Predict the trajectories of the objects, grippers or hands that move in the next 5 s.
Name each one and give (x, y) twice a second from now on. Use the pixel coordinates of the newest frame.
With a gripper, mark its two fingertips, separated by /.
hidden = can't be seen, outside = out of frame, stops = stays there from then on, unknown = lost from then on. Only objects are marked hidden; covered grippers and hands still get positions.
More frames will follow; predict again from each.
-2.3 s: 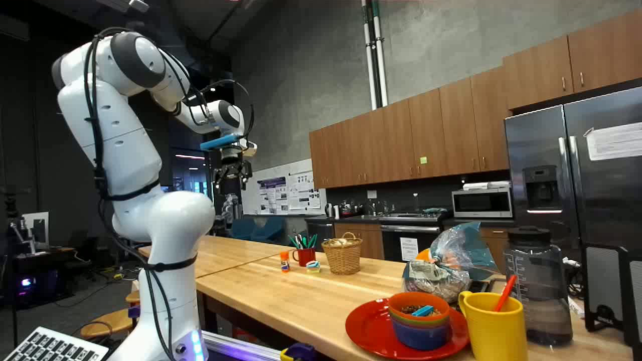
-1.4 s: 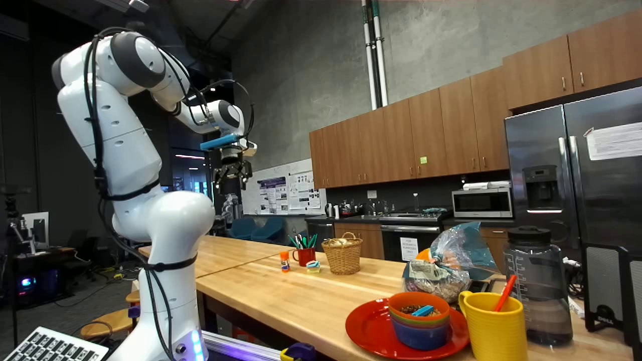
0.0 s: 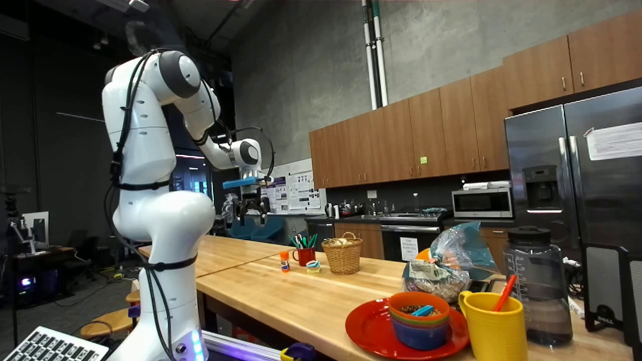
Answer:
glue stick with orange cap: (284, 263) (284, 263) (284, 263) (284, 263) (284, 263) (284, 263) (284, 263) (283, 263) (277, 268) (272, 273) (272, 273)
glue stick with orange cap: (286, 262) (286, 262) (286, 262) (286, 262) (286, 262) (286, 262) (286, 262) (286, 262) (282, 262) (274, 262) (262, 263)
gripper: (262, 225)/(243, 227) (263, 243)/(244, 244) (267, 253)/(250, 254) (270, 252)/(253, 254) (272, 253)/(254, 254) (283, 260)/(265, 262) (290, 265)/(273, 267) (292, 261)/(275, 263) (284, 266)/(276, 267) (279, 267)/(275, 267) (265, 267)/(261, 267)

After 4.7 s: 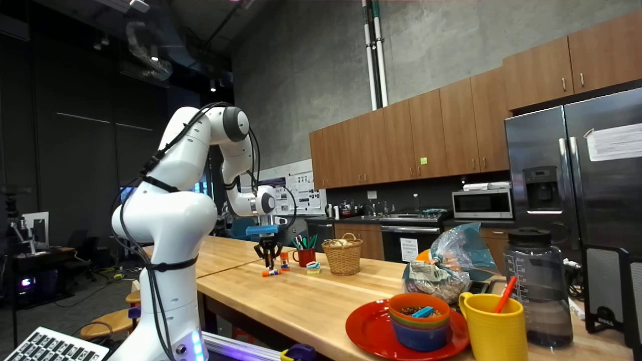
glue stick with orange cap: (270, 263) (256, 264) (244, 264) stops
gripper: (273, 267)/(268, 267) (259, 267)/(254, 267) (247, 267)/(242, 267) (247, 267)/(235, 267) (255, 258)/(236, 259) (273, 247)/(256, 248) (275, 248)/(257, 250) (283, 250)/(264, 253) (288, 252)/(270, 256) (285, 257)/(277, 259) (283, 258)/(279, 259)

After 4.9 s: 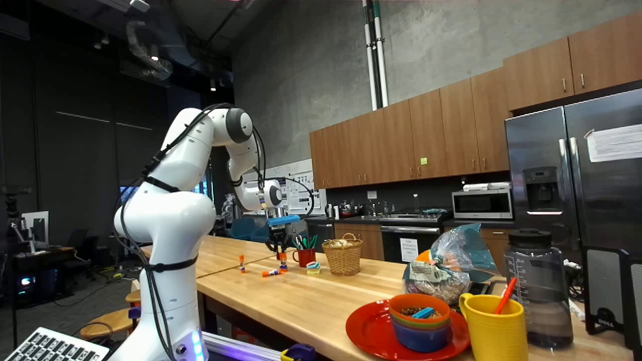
glue stick with orange cap: (281, 261) (279, 257) (284, 248) (301, 239) (317, 230) (324, 230) (325, 241) hidden hidden hidden hidden
gripper: (283, 258)/(279, 259) (282, 255)/(277, 256) (284, 242)/(279, 243) (304, 230)/(300, 232) (318, 227)/(314, 229) (326, 227)/(322, 230) (327, 235)/(320, 240) (328, 230)/(313, 240) (315, 235)/(297, 243) (303, 251)/(284, 256) (303, 259)/(283, 264)

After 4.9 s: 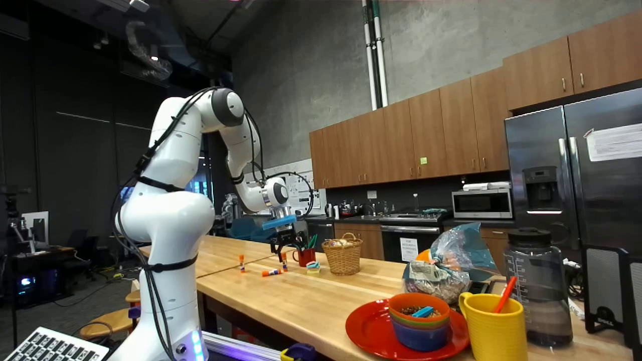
light blue brush: (313, 264) (313, 264) (313, 264) (313, 264) (313, 264) (310, 257) (307, 250) (305, 237) (302, 228) (302, 241) (307, 273)
gripper: (302, 257)/(282, 262) (308, 259)/(290, 265) (315, 261)/(296, 268) (321, 263)/(302, 270) (320, 267)/(305, 273) (316, 268)/(308, 271) (311, 261)/(306, 262) (313, 243)/(308, 244) (307, 230)/(301, 231) (304, 224)/(288, 225) (300, 227)/(279, 227)

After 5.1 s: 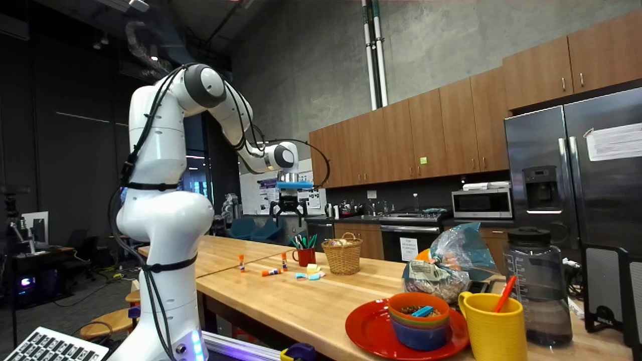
yellow sticky note pad: (312, 268) (312, 268) (312, 268) (312, 268) (312, 268) (310, 268) (305, 263) (292, 252) (279, 242) (269, 242) (270, 270)
gripper: (299, 228)/(278, 229) (298, 244)/(277, 246) (304, 256)/(284, 260) (313, 261)/(293, 266) (318, 265)/(299, 270) (315, 268)/(306, 271) (309, 263)/(303, 264) (296, 247)/(289, 247) (283, 243)/(276, 243) (273, 242)/(264, 243) (278, 239)/(259, 240)

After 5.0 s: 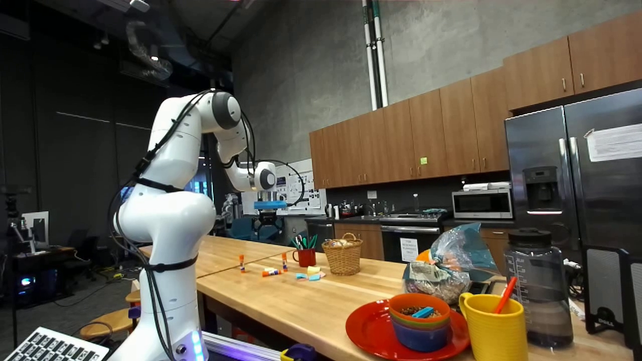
red mug with markers: (305, 257) (305, 257) (305, 257) (305, 257) (303, 257) (302, 258) (293, 258) (285, 257) (282, 257) stops
gripper: (278, 239)/(259, 240) (277, 246)/(259, 249) (287, 251)/(269, 254) (296, 248)/(279, 252) (300, 247)/(283, 252) (298, 255)/(286, 258) (288, 256)/(286, 256) (276, 255)/(275, 255) (277, 252)/(276, 252) (276, 249)/(275, 249) (272, 248)/(272, 247)

